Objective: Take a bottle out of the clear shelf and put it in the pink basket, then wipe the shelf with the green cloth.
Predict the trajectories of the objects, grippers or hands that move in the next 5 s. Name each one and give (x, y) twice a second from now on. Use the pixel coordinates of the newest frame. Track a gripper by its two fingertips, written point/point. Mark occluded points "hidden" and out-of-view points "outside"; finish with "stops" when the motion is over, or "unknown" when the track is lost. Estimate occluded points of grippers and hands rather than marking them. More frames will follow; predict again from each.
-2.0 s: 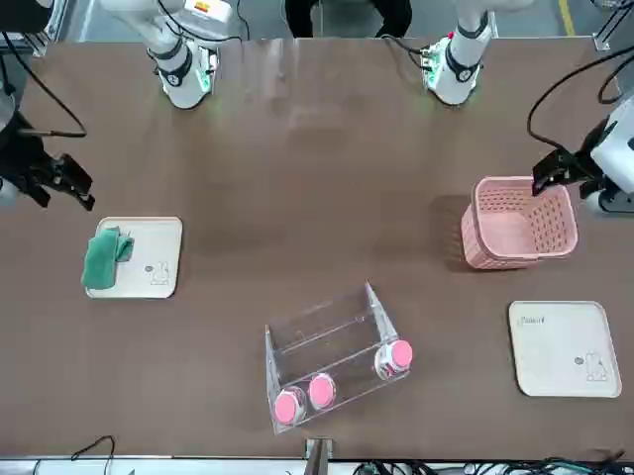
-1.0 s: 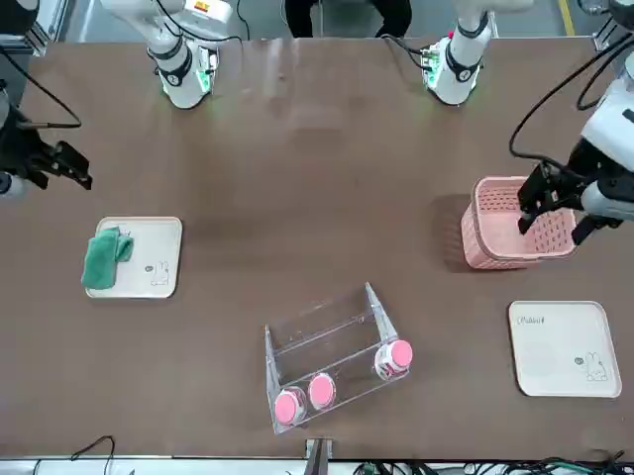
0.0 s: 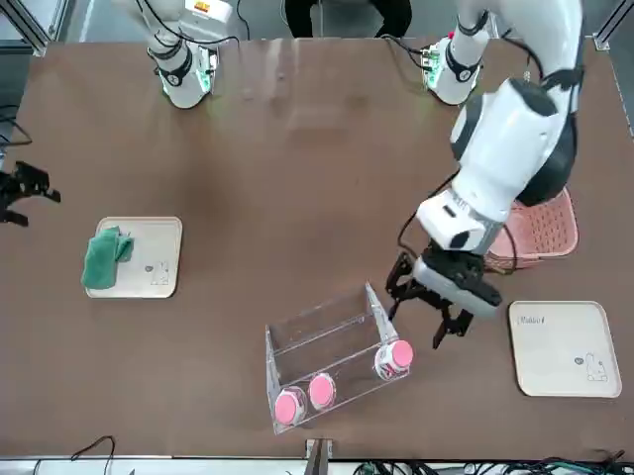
green cloth: (105, 258) (105, 258) (105, 258) (105, 258) (105, 258) (106, 259) (107, 259) (111, 260) (124, 263) (135, 269) (174, 267)
left gripper: (27, 224)/(59, 199) (59, 268)/(78, 253) (65, 275)/(83, 262) (75, 277)/(90, 264) (84, 278)/(96, 265) (90, 275)/(102, 266) (95, 274)/(102, 268) (104, 273)/(107, 270) (121, 272)/(122, 269) (129, 264)/(130, 261) (167, 260)/(167, 256)
right gripper: (390, 318)/(435, 347) (382, 349)/(427, 379) (382, 350)/(425, 379) (383, 346)/(422, 372) (383, 341)/(418, 364) (384, 341)/(417, 363) (386, 342)/(416, 363) (387, 344)/(416, 362) (387, 345)/(416, 363) stops

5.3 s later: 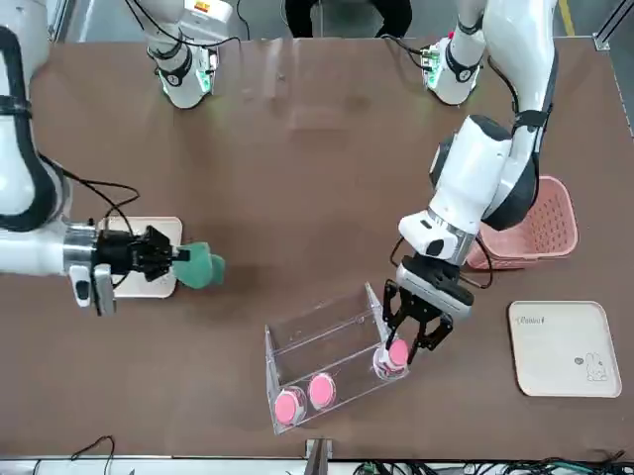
white bottle with pink cap: (390, 360) (391, 358) (406, 333) (445, 290) (485, 266) (508, 229) (518, 206) (524, 206) (523, 220) (519, 225) (516, 228)
green cloth: (198, 265) (252, 256) (263, 261) (263, 275) (270, 282) (284, 280) (289, 283) (299, 295) (300, 311) (300, 329) (303, 337)
left gripper: (189, 257)/(189, 253) (249, 245)/(249, 241) (263, 244)/(263, 241) (265, 259)/(267, 256) (272, 266)/(274, 263) (286, 262)/(288, 260) (289, 263)/(291, 261) (297, 274)/(299, 272) (300, 292)/(302, 290) (300, 310)/(302, 308) (302, 318)/(304, 316)
right gripper: (387, 349)/(409, 363) (391, 347)/(412, 361) (406, 323)/(430, 336) (447, 280)/(471, 294) (492, 255)/(515, 265) (517, 214)/(540, 223) (528, 189)/(549, 198) (534, 189)/(553, 198) (533, 204)/(551, 212) (528, 210)/(546, 217) (525, 213)/(542, 220)

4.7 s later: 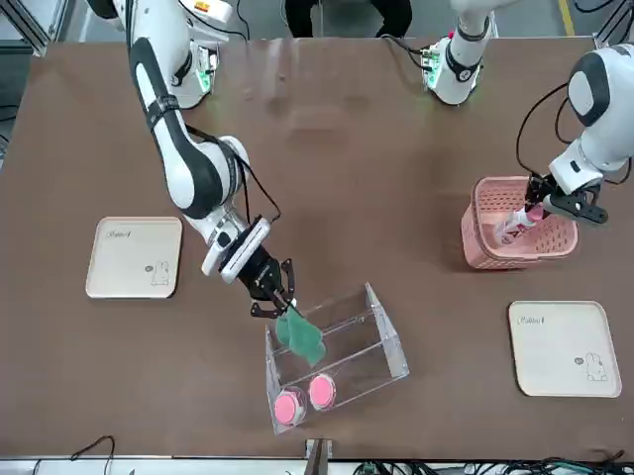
green cloth: (300, 335) (304, 337) (303, 342) (298, 353) (304, 354) (312, 350) (319, 348) (303, 356) (297, 360) (295, 362) (293, 365)
left gripper: (300, 317)/(302, 315) (303, 320)/(305, 318) (302, 329)/(304, 327) (298, 339)/(300, 337) (306, 341)/(308, 339) (315, 336)/(317, 334) (320, 333)/(322, 331) (307, 343)/(309, 341) (300, 347)/(302, 345) (297, 350)/(299, 348) (294, 353)/(296, 351)
right gripper: (526, 211)/(544, 218) (524, 214)/(541, 222) (523, 214)/(544, 224) (526, 208)/(560, 225) (541, 199)/(585, 213) (547, 195)/(594, 204) (556, 180)/(604, 186) (564, 153)/(618, 157) (578, 159)/(631, 161) (576, 166)/(629, 168) (570, 172)/(622, 175)

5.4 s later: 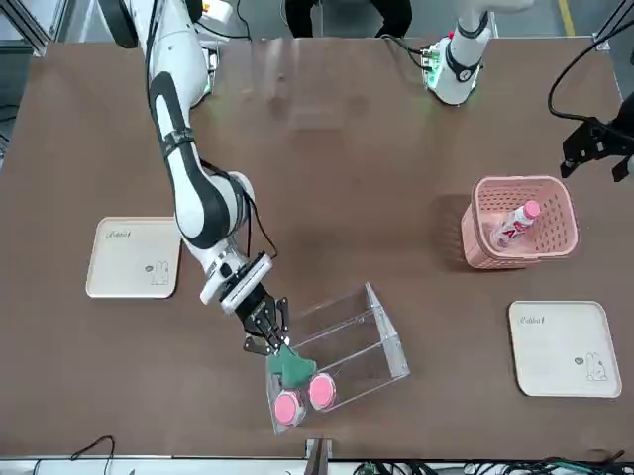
green cloth: (291, 367) (288, 369) (296, 362) (313, 351) (315, 351) (323, 349) (336, 338) (341, 335) (329, 345) stops
left gripper: (292, 355)/(294, 353) (287, 357)/(289, 355) (296, 350)/(298, 348) (314, 337)/(316, 335) (316, 337)/(318, 335) (323, 335)/(325, 333) (337, 324)/(339, 322) (341, 321)/(343, 319) (328, 333)/(330, 332) stops
right gripper: (565, 177)/(617, 180) (568, 177)/(620, 180) (576, 171)/(629, 175) (579, 169)/(632, 172) stops

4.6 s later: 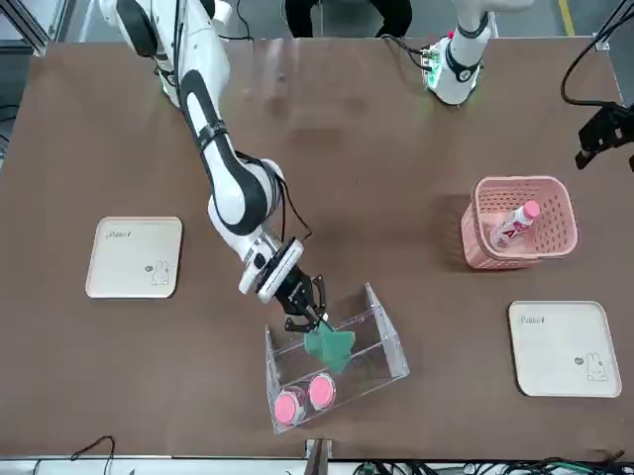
green cloth: (330, 345) (331, 347) (303, 364) (313, 354) (340, 339) (347, 332) (340, 330) (325, 334) (298, 344) (328, 322) (345, 321)
left gripper: (332, 332)/(334, 330) (330, 337)/(332, 335) (297, 359)/(299, 357) (310, 345)/(312, 343) (337, 324)/(339, 322) (344, 316)/(346, 314) (338, 315)/(339, 313) (322, 319)/(324, 317) (294, 329)/(296, 327) (328, 305)/(330, 303) (344, 303)/(346, 301)

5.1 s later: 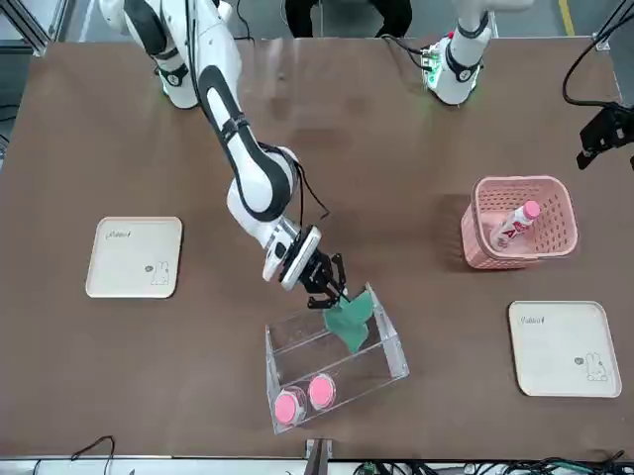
green cloth: (349, 321) (347, 315) (332, 298) (330, 271) (325, 281) (321, 301) (320, 307) (332, 305) (343, 302) (351, 299) (345, 298)
left gripper: (348, 303)/(350, 301) (344, 300)/(346, 298) (333, 275)/(335, 273) (332, 258)/(334, 256) (326, 271)/(328, 269) (319, 293)/(321, 291) (321, 296)/(323, 294) (332, 294)/(334, 292) (344, 292)/(346, 290) (352, 290)/(354, 288) (348, 287)/(350, 285)

